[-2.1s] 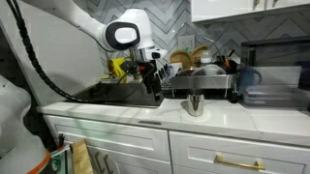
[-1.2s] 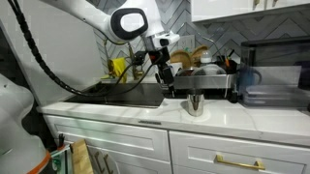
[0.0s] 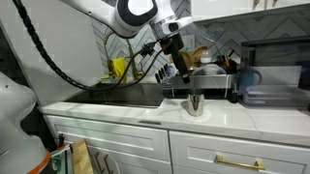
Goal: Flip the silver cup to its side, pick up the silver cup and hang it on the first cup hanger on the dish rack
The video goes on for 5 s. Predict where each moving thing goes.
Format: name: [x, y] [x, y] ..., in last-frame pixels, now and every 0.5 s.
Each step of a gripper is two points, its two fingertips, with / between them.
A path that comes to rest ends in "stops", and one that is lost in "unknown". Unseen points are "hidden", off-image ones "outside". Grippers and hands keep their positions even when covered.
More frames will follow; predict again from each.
silver cup: [196, 103] [196, 103] [196, 103] [196, 103] [196, 103] [196, 103] [196, 103] [197, 101] [202, 100] [203, 103] [203, 103]
gripper: [188, 83]/[184, 76] [201, 86]/[195, 78] [207, 99]/[201, 90] [201, 105]/[197, 93] [196, 107]/[195, 95] [196, 106]/[195, 94] [196, 108]/[195, 101] [197, 104]/[197, 103] [204, 102]/[203, 101] stops

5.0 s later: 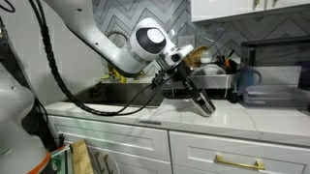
gripper: [203, 104]/[203, 103] [204, 103]/[204, 103] [204, 103]/[204, 103] [206, 102]/[206, 102] [207, 103]/[206, 103] [204, 103]/[204, 103] [202, 105]/[199, 105] [201, 105]/[196, 104] [200, 105]/[195, 104] [202, 103]/[196, 102] [203, 102]/[198, 101]

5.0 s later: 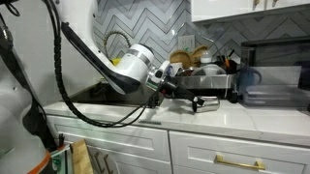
silver cup: [206, 104] [206, 104] [206, 104] [206, 104] [206, 104] [206, 104] [206, 104] [206, 104] [207, 102] [209, 96] [204, 87]
gripper: [203, 102]/[198, 101] [202, 103]/[197, 102] [198, 103]/[192, 100] [198, 99]/[192, 94] [201, 94]/[194, 89] [204, 97]/[199, 90] [211, 102]/[206, 93] [214, 106]/[209, 96] [216, 109]/[212, 101] [217, 107]/[213, 99] [219, 88]/[216, 84]

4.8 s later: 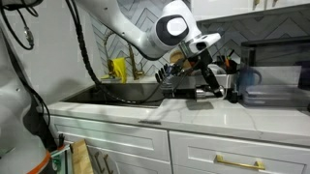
silver cup: [210, 92] [195, 78] [189, 75] [182, 70] [163, 55] [155, 55] [153, 53] [150, 54] [150, 55] stops
gripper: [220, 97]/[216, 91] [207, 77]/[205, 76] [202, 77]/[200, 76] [194, 70]/[193, 70] [171, 51]/[172, 52] [161, 51]/[162, 53] [159, 49]/[160, 51] [156, 49]/[156, 50] stops

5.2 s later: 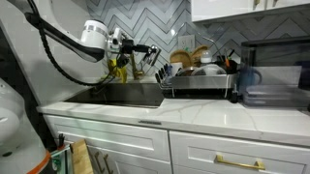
silver cup: [152, 56] [154, 59] [155, 60] [156, 60] [157, 61] [157, 62] [157, 62] [157, 59] [156, 57] [153, 60] [153, 62]
gripper: [156, 50]/[156, 49] [158, 53]/[157, 52] [158, 54]/[157, 53] [159, 55]/[159, 54] [160, 56]/[160, 55] [161, 57]/[160, 55] [161, 57]/[160, 55] [159, 53]/[159, 52] [159, 49]/[159, 50] [156, 53]/[156, 54] [155, 57]/[155, 56]

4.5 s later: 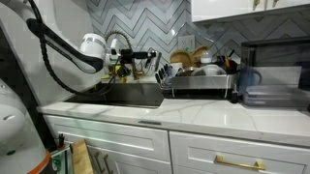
silver cup: [153, 60] [153, 62] [154, 64] [154, 65] [155, 66] [155, 66] [155, 65] [156, 70] [157, 78] [157, 83] [157, 83]
gripper: [156, 54]/[156, 55] [155, 57]/[155, 56] [156, 58]/[155, 57] [157, 58]/[157, 57] [158, 59]/[157, 58] [158, 59]/[157, 58] [157, 59]/[155, 58] [157, 64]/[156, 63] [157, 72]/[156, 71] [157, 74]/[155, 72] [157, 66]/[156, 65]

